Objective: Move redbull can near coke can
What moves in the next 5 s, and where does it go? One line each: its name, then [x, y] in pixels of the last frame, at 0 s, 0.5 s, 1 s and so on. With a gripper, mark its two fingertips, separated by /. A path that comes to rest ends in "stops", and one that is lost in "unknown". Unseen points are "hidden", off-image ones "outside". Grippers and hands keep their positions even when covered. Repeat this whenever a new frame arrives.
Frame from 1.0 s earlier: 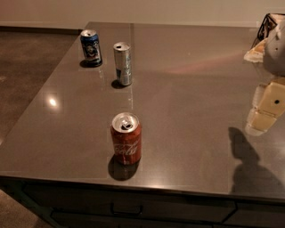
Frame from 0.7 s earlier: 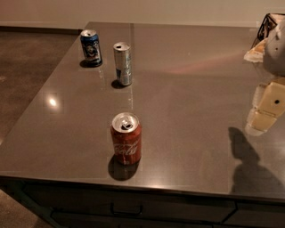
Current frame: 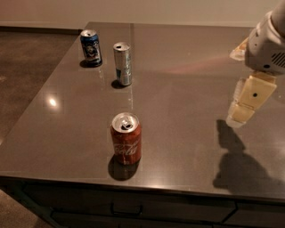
silver Red Bull can: [123, 64] [123, 64] [123, 64] [123, 64] [123, 64] [123, 64] [123, 64] [122, 64] [121, 65] [134, 70] [147, 76]
robot gripper: [232, 124]/[231, 55] [204, 108]/[215, 49] [177, 93]/[197, 42] [156, 85]/[181, 39] [135, 81]/[163, 38] [120, 79]/[148, 40] [111, 75]/[138, 40] [108, 71]/[129, 42] [111, 65]/[122, 49] [125, 70]/[134, 51] [139, 75]/[146, 54]

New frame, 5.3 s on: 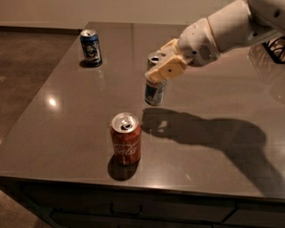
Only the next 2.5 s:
silver Red Bull can: [156, 79] [160, 96] [163, 112] [162, 118] [160, 124] [159, 128]
robot gripper: [148, 78]/[154, 55] [153, 96]/[153, 74] [157, 114]/[152, 93] [156, 123]/[151, 99] [155, 131]/[149, 105] [155, 137]/[148, 109]

